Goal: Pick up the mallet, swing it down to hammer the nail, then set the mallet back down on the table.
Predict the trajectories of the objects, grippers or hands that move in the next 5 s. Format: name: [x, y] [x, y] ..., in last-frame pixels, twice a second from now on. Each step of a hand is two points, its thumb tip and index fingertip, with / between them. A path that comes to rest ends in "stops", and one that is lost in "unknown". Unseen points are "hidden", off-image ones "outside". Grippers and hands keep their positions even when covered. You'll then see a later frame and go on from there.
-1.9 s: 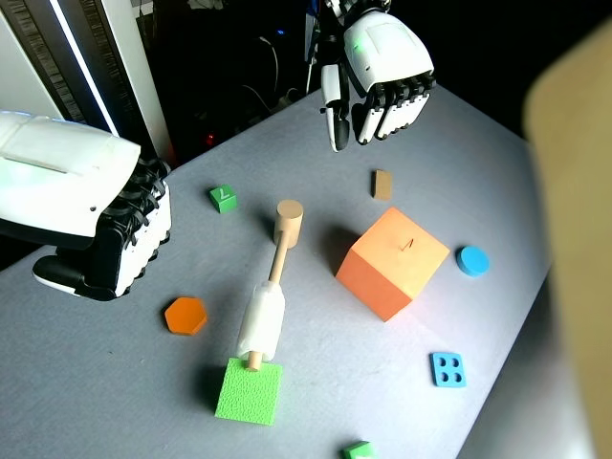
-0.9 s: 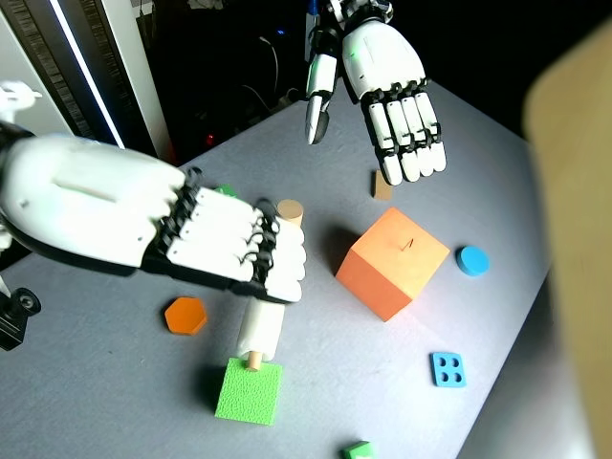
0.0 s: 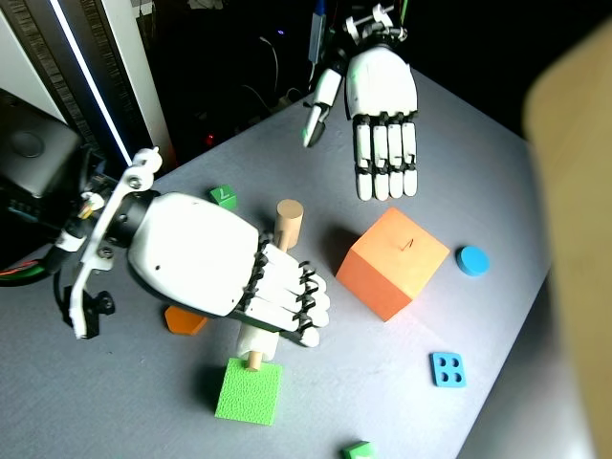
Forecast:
wooden mallet with white grip: [270, 291] [270, 291] [270, 291] [270, 291] [270, 291] [269, 291] [269, 290] [269, 289] [254, 286] [227, 292] [235, 294]
left robot hand: [234, 263]/[321, 286] [251, 270]/[333, 289] [256, 282]/[335, 300] [260, 293]/[334, 308] [260, 296]/[330, 314] [258, 298]/[322, 315] [259, 297]/[307, 310] [260, 297]/[293, 306] [246, 293]/[265, 300] [218, 296]/[234, 304] [221, 294]/[241, 308]
right robot hand: [307, 145]/[365, 198] [318, 156]/[375, 207] [322, 163]/[380, 213] [318, 169]/[375, 221] [318, 173]/[377, 224] stops

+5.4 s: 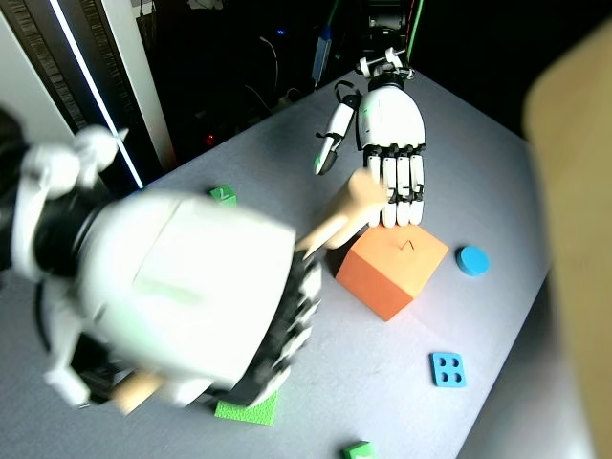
wooden mallet with white grip: [249, 295] [317, 253] [376, 232] [390, 242] [347, 279] [301, 285] [248, 264] [286, 256] [303, 252] [310, 270] [317, 289]
thin metal nail: [410, 244] [410, 244] hidden hidden hidden hidden [399, 251] stops
left robot hand: [229, 292]/[254, 311] [297, 256]/[319, 271] [357, 235]/[377, 248] [374, 244]/[392, 256] [334, 278]/[350, 292] [286, 283]/[304, 297] [235, 262]/[253, 271] [273, 254]/[293, 262] [289, 244]/[313, 252] [290, 242]/[329, 252] [291, 240]/[346, 251]
right robot hand: [318, 174]/[373, 226] [318, 174]/[373, 226] [318, 174]/[373, 226] [319, 174]/[373, 226] [319, 174]/[373, 226] [319, 174]/[373, 226] [320, 174]/[373, 227] [324, 173]/[377, 227] [334, 171]/[389, 225] [333, 163]/[391, 219] [332, 155]/[393, 213]

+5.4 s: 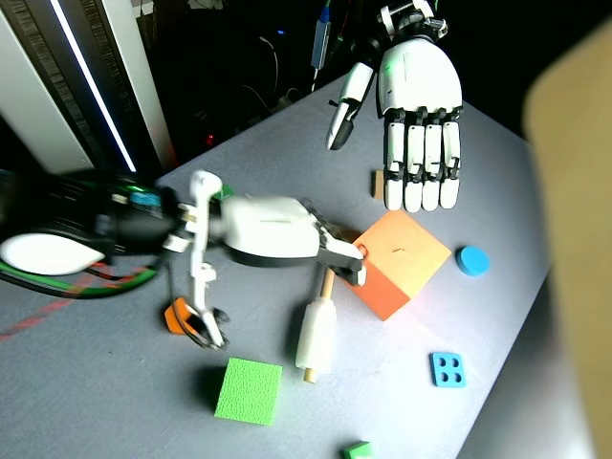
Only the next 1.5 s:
left robot hand: [292, 239]/[359, 251] [239, 249]/[286, 263] [186, 258]/[213, 275] [134, 268]/[140, 287]
right robot hand: [332, 148]/[394, 208] [335, 153]/[383, 194] [339, 158]/[372, 179] [342, 163]/[361, 164]

